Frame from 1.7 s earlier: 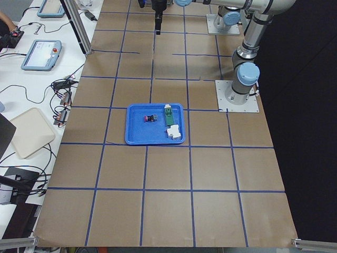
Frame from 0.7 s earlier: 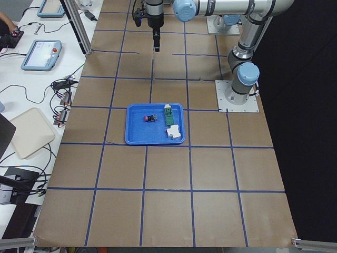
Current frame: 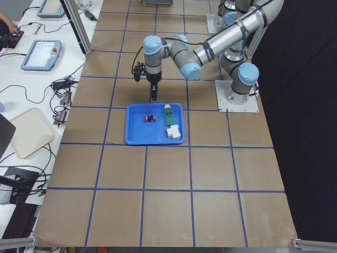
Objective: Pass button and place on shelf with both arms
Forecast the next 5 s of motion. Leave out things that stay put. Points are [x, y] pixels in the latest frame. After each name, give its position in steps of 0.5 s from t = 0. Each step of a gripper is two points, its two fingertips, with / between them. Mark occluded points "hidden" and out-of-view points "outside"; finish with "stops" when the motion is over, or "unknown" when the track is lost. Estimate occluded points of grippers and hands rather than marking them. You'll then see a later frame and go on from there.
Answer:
red and black push button: [151, 119] [151, 119] [150, 118] [144, 109] [137, 100] [134, 73] [133, 43] hidden hidden hidden hidden
black robot gripper: [154, 100]/[154, 97] [155, 113]/[155, 109] [154, 124]/[154, 120] [147, 114]/[148, 111] [140, 104]/[142, 102] [134, 76]/[138, 75] [130, 46]/[136, 46] outside outside outside outside

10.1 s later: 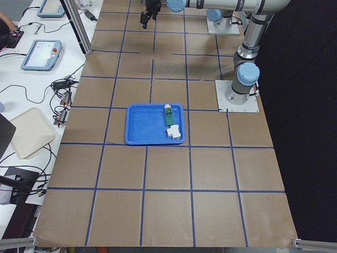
black robot gripper: [154, 20]/[154, 18] [158, 27]/[158, 24] [161, 33]/[161, 31] [163, 36]/[163, 34] stops

